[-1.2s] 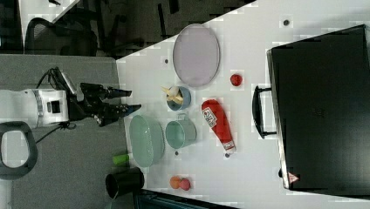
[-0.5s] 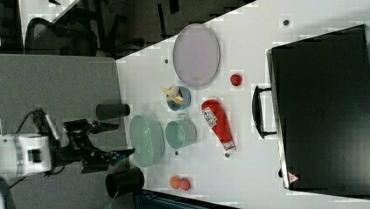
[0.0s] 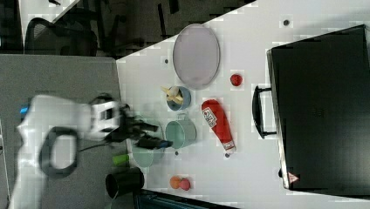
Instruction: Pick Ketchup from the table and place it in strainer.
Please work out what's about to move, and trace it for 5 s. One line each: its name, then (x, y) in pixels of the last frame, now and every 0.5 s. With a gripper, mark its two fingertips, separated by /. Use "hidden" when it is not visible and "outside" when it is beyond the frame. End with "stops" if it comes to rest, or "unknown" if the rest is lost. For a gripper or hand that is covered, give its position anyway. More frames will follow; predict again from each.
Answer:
red ketchup bottle: (218, 124) (218, 124) (218, 124) (217, 123) (215, 122) (208, 120) (164, 118) (122, 119) (132, 127) (142, 136) (147, 141)
robot gripper: (158, 128)/(172, 144) (181, 123)/(191, 133) (203, 118)/(210, 123) (211, 118)/(218, 121) (216, 119)/(222, 122) (213, 120)/(219, 122) (170, 117)/(177, 119) (129, 118)/(135, 119) (135, 127)/(141, 128) (142, 136)/(148, 138) (131, 141)/(138, 145)

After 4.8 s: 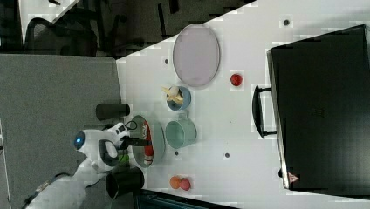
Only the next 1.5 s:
robot gripper: (146, 141)/(151, 143) (108, 141)/(118, 147) (93, 132)/(106, 143) (112, 109)/(127, 130)

